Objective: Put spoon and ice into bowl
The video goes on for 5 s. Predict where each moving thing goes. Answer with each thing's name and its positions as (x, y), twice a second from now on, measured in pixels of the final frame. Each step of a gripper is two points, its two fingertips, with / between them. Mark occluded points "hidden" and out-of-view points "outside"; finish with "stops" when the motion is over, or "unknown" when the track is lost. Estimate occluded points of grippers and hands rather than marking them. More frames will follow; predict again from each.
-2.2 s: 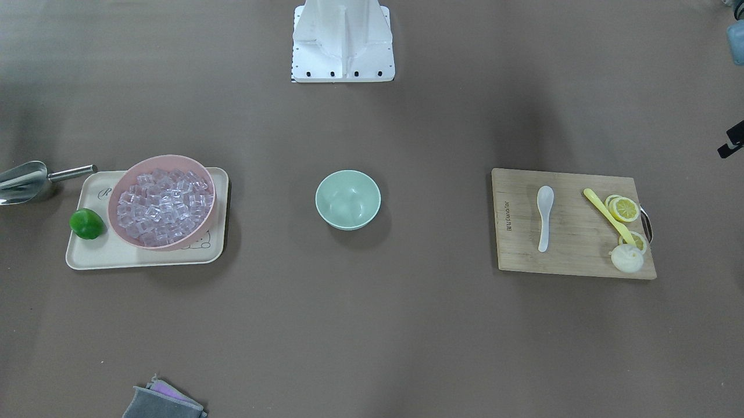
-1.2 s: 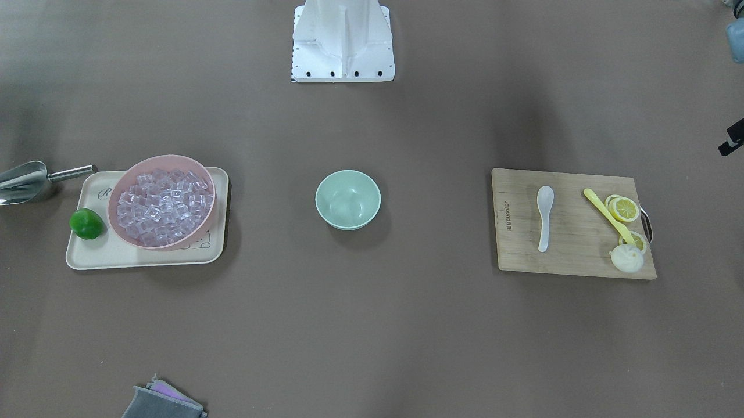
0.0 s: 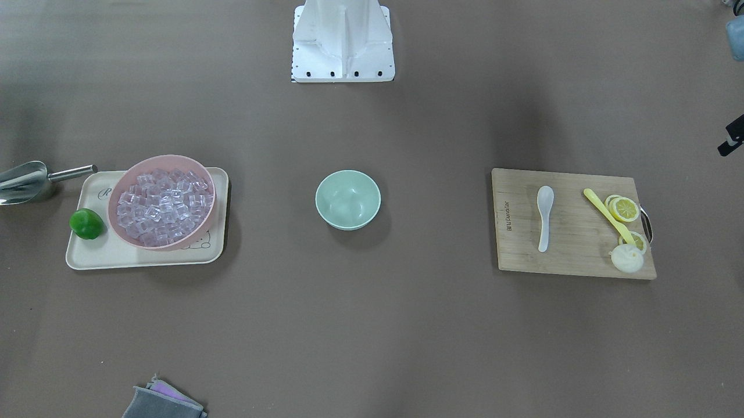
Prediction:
white spoon: (544, 216) (544, 216) (544, 216) (544, 216) (544, 216) (544, 216) (544, 216) (544, 216) (540, 217) (533, 218) (526, 219)
robot's left gripper: outside/(722, 153) outside/(721, 154) outside/(709, 160) (682, 187)/(642, 179) (631, 214)/(590, 206) (592, 224)/(555, 215) (568, 228)/(536, 220) (551, 230)/(538, 227) (547, 230)/(541, 228) (537, 231)/(530, 229) (529, 232)/(523, 231)
robot's right gripper: outside outside outside (46, 176)/outside (136, 195)/(91, 210) (171, 196)/(128, 211) (183, 196)/(141, 210) (186, 195)/(144, 209) (186, 195)/(144, 209) (190, 197)/(149, 210) (185, 199)/(152, 209)

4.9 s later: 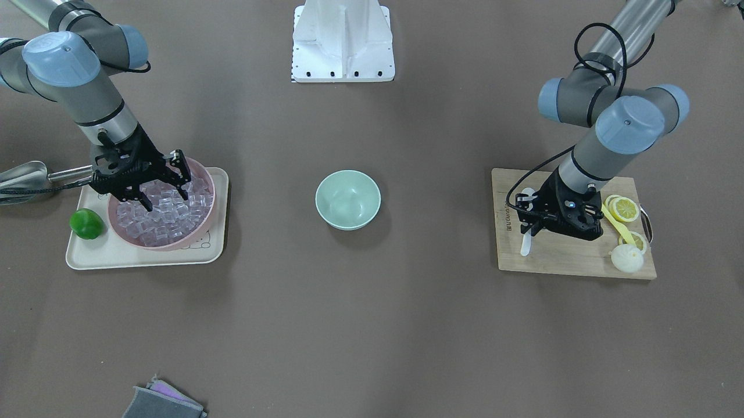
white spoon: (527, 219) (526, 219) (525, 219) (493, 212) (454, 206) (402, 202) (349, 199) (347, 209) (348, 217) stops
clear ice cube: (169, 203) (169, 203) (169, 203) (192, 198) (219, 192) (253, 184) (286, 177) (306, 175) (322, 176) (328, 185) (333, 195)
robot's left gripper: (530, 232)/(523, 231) (529, 232)/(522, 231) (528, 232)/(521, 230) (506, 224)/(499, 222) (455, 218)/(448, 216) (396, 205)/(389, 204) (350, 205)/(343, 204) (363, 212)/(340, 207) (463, 219)/(423, 206) (493, 218)/(453, 206) (510, 222)/(469, 211)
robot's right gripper: (187, 199)/(152, 209) (180, 201)/(157, 208) (176, 202)/(164, 205) (186, 196)/(174, 200) (239, 190)/(227, 193) (290, 180)/(278, 183) (296, 176)/(285, 180) (304, 173)/(293, 176) (336, 177)/(325, 180) (358, 186)/(330, 193) (326, 186)/(284, 197)

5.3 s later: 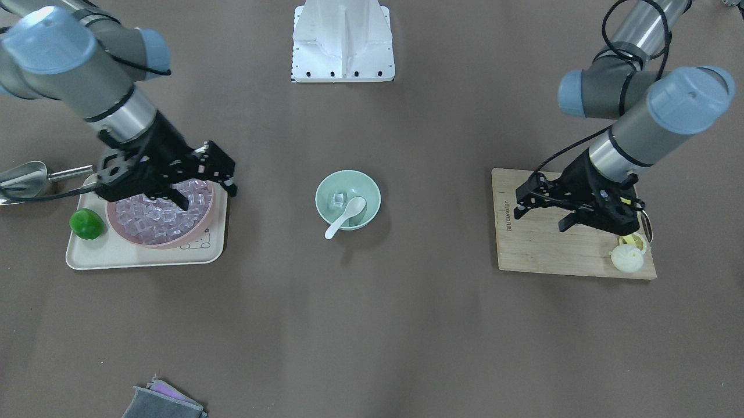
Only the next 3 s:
robot's left gripper: (555, 228)/(514, 216) (658, 226)/(615, 211) outside/(705, 193) outside/(740, 181) outside/(740, 171) stops
robot's right gripper: (237, 196)/(193, 208) (70, 203)/(21, 220) outside outside outside stops

